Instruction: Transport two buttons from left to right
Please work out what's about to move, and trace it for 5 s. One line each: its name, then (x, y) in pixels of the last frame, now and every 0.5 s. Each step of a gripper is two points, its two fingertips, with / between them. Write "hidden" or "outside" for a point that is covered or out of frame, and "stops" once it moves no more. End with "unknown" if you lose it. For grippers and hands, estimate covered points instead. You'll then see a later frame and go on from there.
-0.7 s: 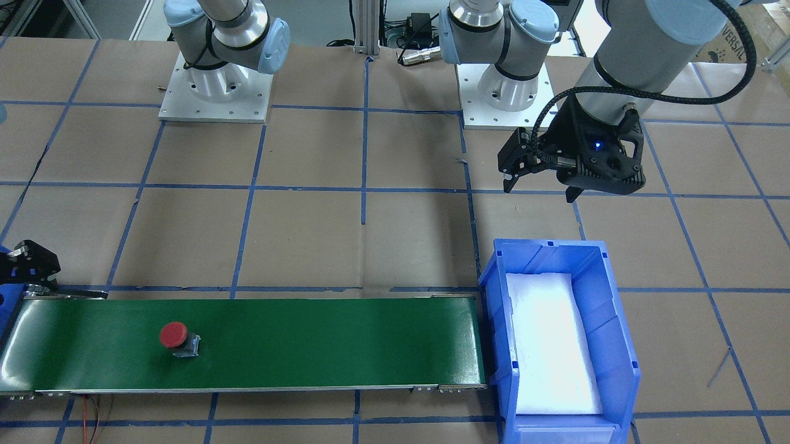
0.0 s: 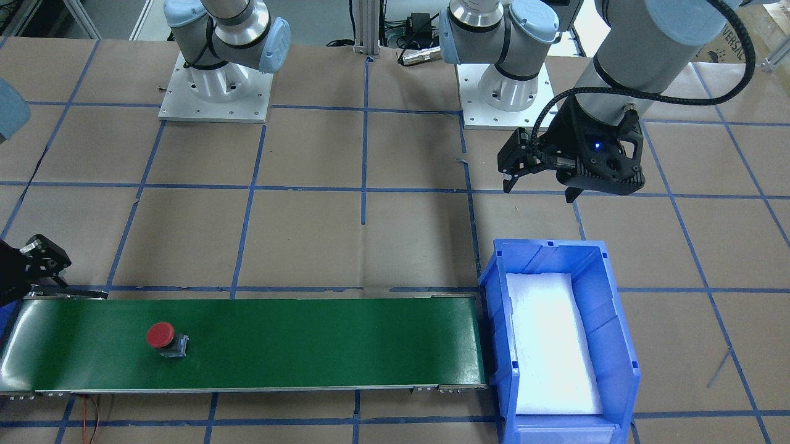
red push button: (167, 339) (158, 339) (149, 339) (140, 339) (132, 340) (124, 340) (115, 340) (108, 340) (100, 340) (74, 339) (47, 337)
robot's right gripper: (62, 285)/outside (95, 285)/(37, 323) (94, 286)/(42, 330) (84, 293)/(49, 346) (70, 301)/(42, 356) (67, 301)/(44, 357) (86, 303)/(67, 358) (95, 304)/(78, 360) (97, 307)/(81, 362) (95, 313)/(83, 354) (78, 318)/(70, 343)

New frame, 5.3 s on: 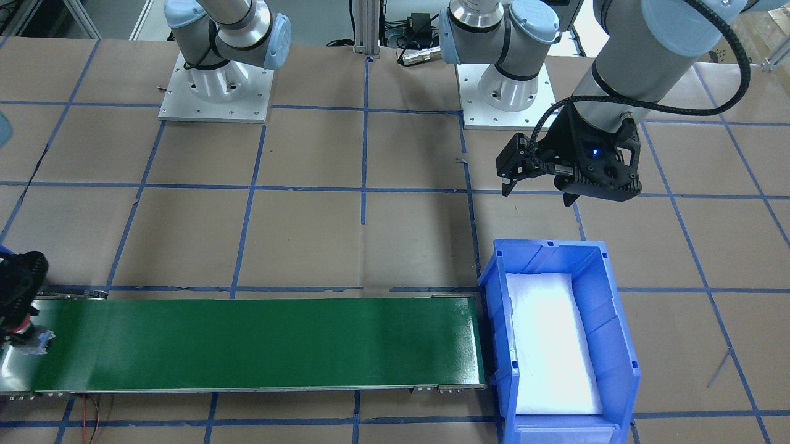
robot's right gripper: (27, 314)/(15, 340) outside outside outside outside outside outside outside outside outside (105, 134)/(47, 178)

